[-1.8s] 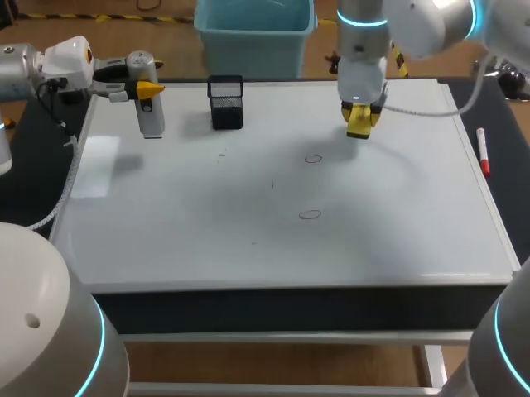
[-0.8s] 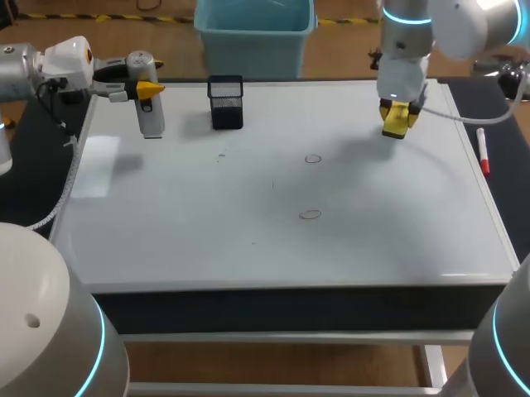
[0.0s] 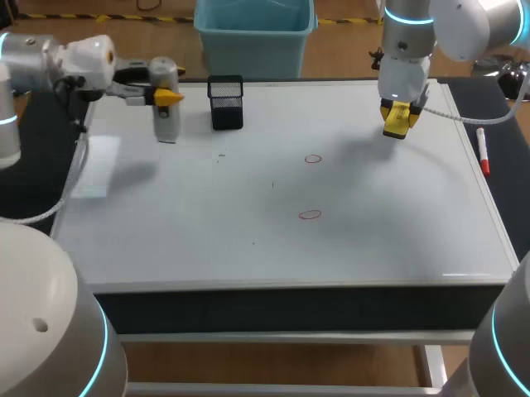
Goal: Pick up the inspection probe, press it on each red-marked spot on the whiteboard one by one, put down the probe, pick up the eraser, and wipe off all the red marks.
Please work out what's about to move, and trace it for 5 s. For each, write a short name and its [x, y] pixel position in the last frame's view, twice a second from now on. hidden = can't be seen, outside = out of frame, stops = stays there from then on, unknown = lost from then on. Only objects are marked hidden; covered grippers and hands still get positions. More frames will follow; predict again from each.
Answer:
grey inspection probe: [166, 101] [229, 113] [272, 121] [287, 121] [302, 121] [314, 121] [316, 123] [317, 124] [317, 125] [317, 124] [300, 109]
robot's left gripper: [179, 81] [243, 94] [286, 101] [308, 103] [320, 100] [328, 101] [330, 103] [331, 105] [331, 107] [330, 106] [319, 87]

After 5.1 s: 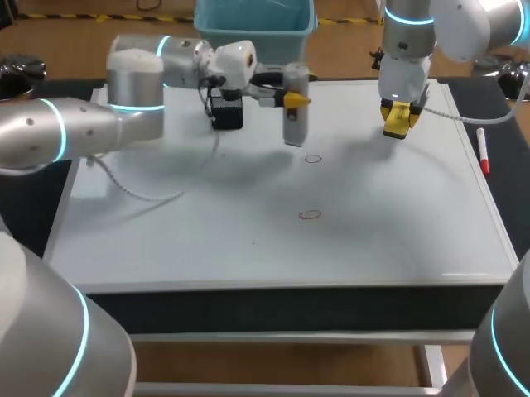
grey inspection probe: [296, 105] [244, 114] [192, 122] [175, 122] [157, 121] stops
yellow whiteboard eraser: [399, 117] [399, 117] [399, 117] [399, 117] [399, 117] [371, 125] [336, 134] [307, 143] [303, 148] [303, 152] [310, 156]
robot's left gripper: [309, 86] [253, 89] [203, 102] [169, 98] [164, 99] stops
robot's right gripper: [400, 120] [400, 120] [400, 120] [401, 120] [400, 120] [375, 124] [329, 136] [308, 144] [305, 150] [304, 154] [312, 158]

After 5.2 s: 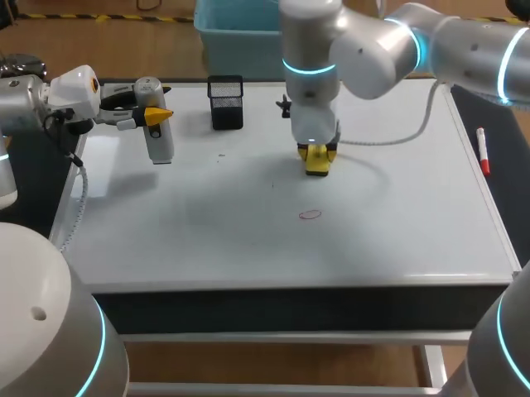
grey inspection probe: [154, 121] [154, 121] [154, 121] [154, 121] [154, 121] [155, 121] [155, 121] [161, 126] [219, 158] [280, 178] [304, 182]
yellow whiteboard eraser: [317, 155] [336, 155] [357, 139] [376, 126] [396, 113] [398, 109] stops
robot's left gripper: [163, 98] [163, 98] [163, 98] [163, 98] [163, 98] [163, 98] [163, 98] [170, 104] [231, 139] [298, 160] [333, 164]
robot's right gripper: [319, 157] [338, 157] [358, 141] [392, 119] [398, 113] stops

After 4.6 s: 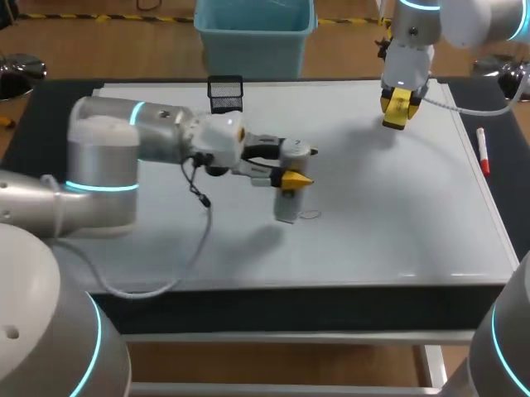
grey inspection probe: [291, 181] [308, 182] [317, 182] [316, 182] [315, 182] [314, 176] [288, 157] [235, 149] [195, 142] [183, 140] [181, 140]
robot's left gripper: [309, 163] [335, 164] [333, 166] [332, 167] [331, 167] [334, 160] [302, 139] [241, 127] [203, 122] [192, 120] [190, 120]

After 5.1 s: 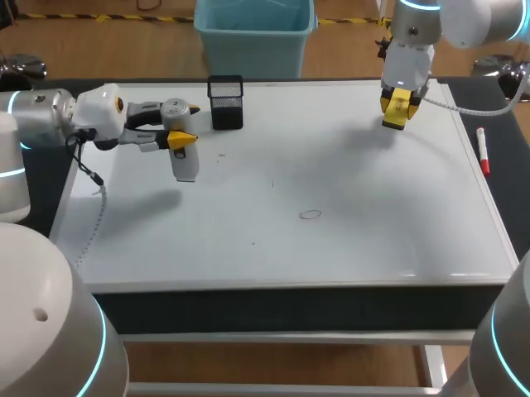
yellow whiteboard eraser: [399, 108] [364, 131] [323, 168] [310, 186] [297, 205] [294, 212] [294, 218] [305, 218] [325, 215] [337, 195] [349, 175]
robot's right gripper: [399, 111] [366, 133] [326, 169] [301, 195] [298, 208] [294, 217] [295, 220] [306, 221] [327, 217] [342, 211] [354, 179]

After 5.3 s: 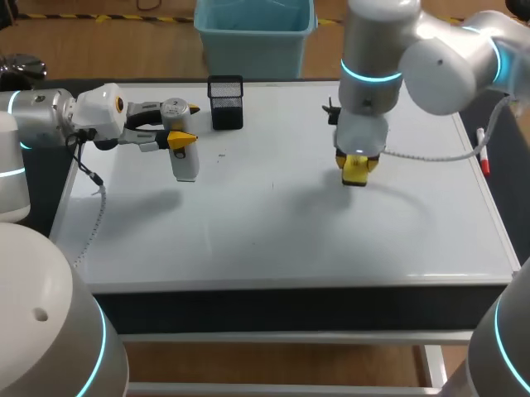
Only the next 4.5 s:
yellow whiteboard eraser: [356, 163] [348, 156] [349, 151] [348, 133] [345, 125] [343, 123] [340, 120] stops
robot's right gripper: [357, 166] [348, 158] [350, 153] [347, 135] [345, 123] [342, 123] [341, 121] [341, 122] [346, 112] [376, 96]

